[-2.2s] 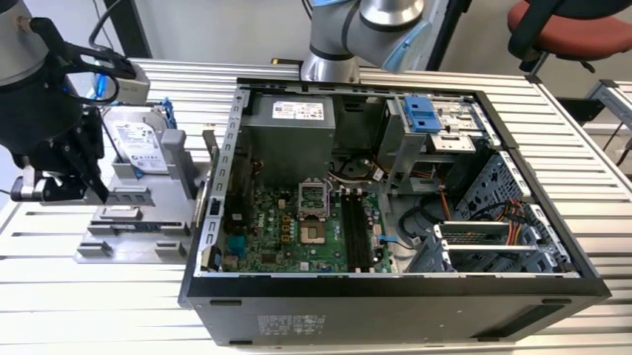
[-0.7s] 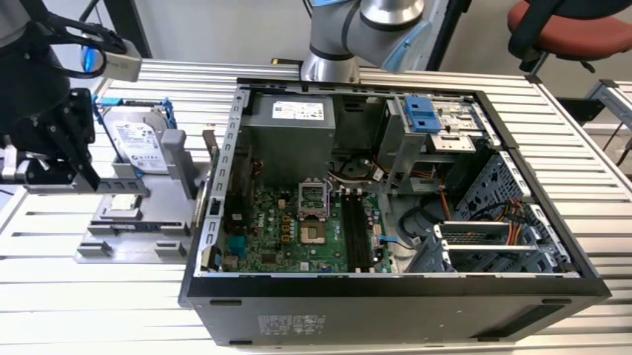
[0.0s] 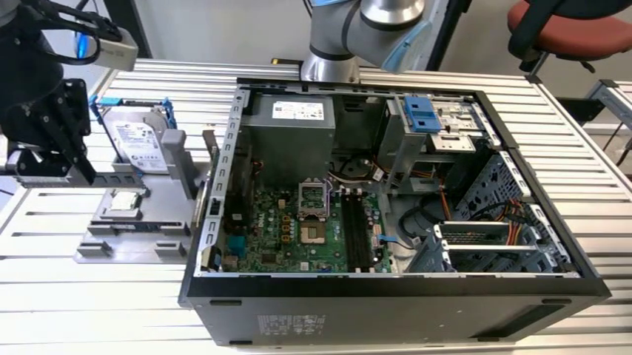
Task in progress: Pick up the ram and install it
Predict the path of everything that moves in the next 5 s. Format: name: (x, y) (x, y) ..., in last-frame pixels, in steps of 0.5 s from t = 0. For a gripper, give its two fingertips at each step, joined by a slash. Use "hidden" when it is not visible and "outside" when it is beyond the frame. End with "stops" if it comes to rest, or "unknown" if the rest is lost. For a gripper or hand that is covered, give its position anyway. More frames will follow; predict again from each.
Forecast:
RAM stick: (80, 179) (76, 175) (73, 170) (71, 167) (70, 165) (77, 164) (83, 164) (93, 164) (104, 164) (117, 163) (128, 163)
gripper: (86, 179)/(86, 179) (82, 174)/(82, 174) (79, 169)/(79, 169) (75, 164)/(75, 164) (75, 163)/(75, 163) (77, 163)/(77, 163) (87, 163)/(87, 163) (98, 163)/(98, 163) (111, 162)/(111, 162) (124, 162)/(124, 162) (138, 162)/(138, 162)

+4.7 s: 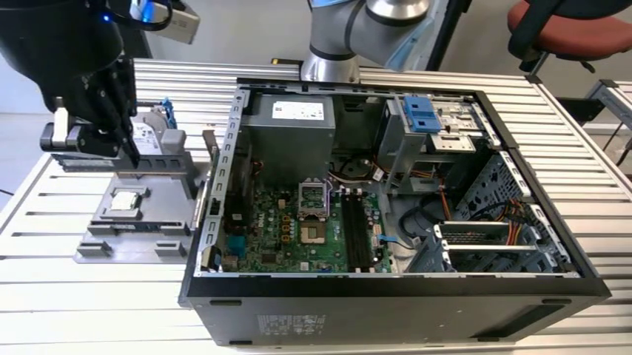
RAM stick: (121, 163) (132, 163) (143, 163) (154, 163) (162, 163) (168, 163) (174, 163) (187, 164) (197, 164) (206, 164) (212, 164)
gripper: (129, 162)/(129, 162) (142, 162)/(142, 162) (152, 162)/(152, 162) (161, 162)/(161, 162) (170, 162)/(170, 162) (174, 162)/(174, 162) (182, 162)/(182, 162) (196, 162)/(196, 162) (207, 162)/(207, 162) (214, 163)/(214, 163) (220, 163)/(220, 163)

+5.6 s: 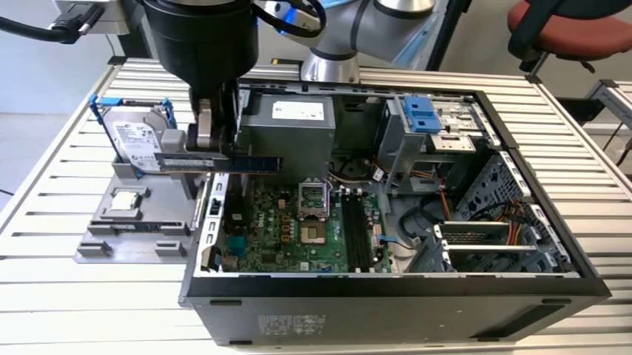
RAM stick: (219, 164) (229, 164) (238, 164) (248, 164) (255, 164) (262, 164) (265, 164) (268, 165) (271, 166) (277, 166) (287, 166)
gripper: (227, 163)/(227, 163) (236, 163)/(236, 163) (245, 163)/(245, 163) (257, 163)/(257, 163) (263, 163)/(263, 163) (268, 163)/(268, 163) (272, 163)/(272, 163) (275, 164)/(275, 164) (278, 165)/(278, 165) (283, 166)/(283, 166) (294, 166)/(294, 166)

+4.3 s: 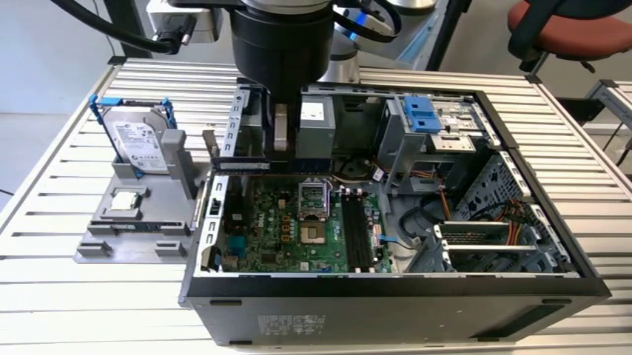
RAM stick: (273, 166) (283, 166) (295, 166) (307, 167) (317, 166) (327, 166) (338, 165) (348, 165) (357, 164) (366, 163) (374, 163)
gripper: (281, 165)/(281, 165) (290, 166)/(290, 166) (300, 166)/(300, 166) (312, 166)/(312, 166) (323, 166)/(323, 166) (333, 166)/(333, 166) (343, 165)/(343, 165) (353, 164)/(353, 164) (363, 164)/(363, 164) (370, 163)/(370, 163) (378, 162)/(378, 162)

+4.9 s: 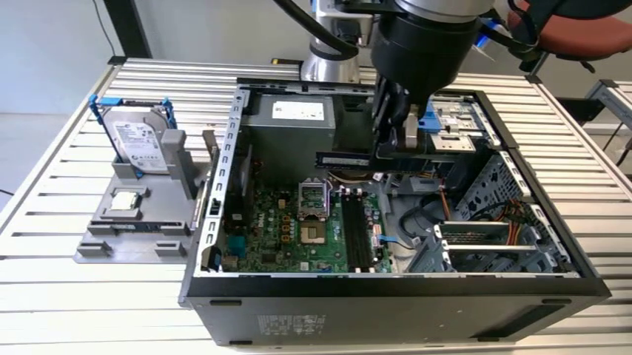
RAM stick: (372, 163) (381, 162) (386, 162) (389, 162) (389, 160) (388, 152) (385, 140) stops
gripper: (377, 163)/(377, 163) (385, 162)/(385, 162) (393, 162)/(393, 162) (395, 162)/(395, 162) (395, 159)/(395, 159) (391, 147)/(391, 147) (389, 140)/(389, 140) stops

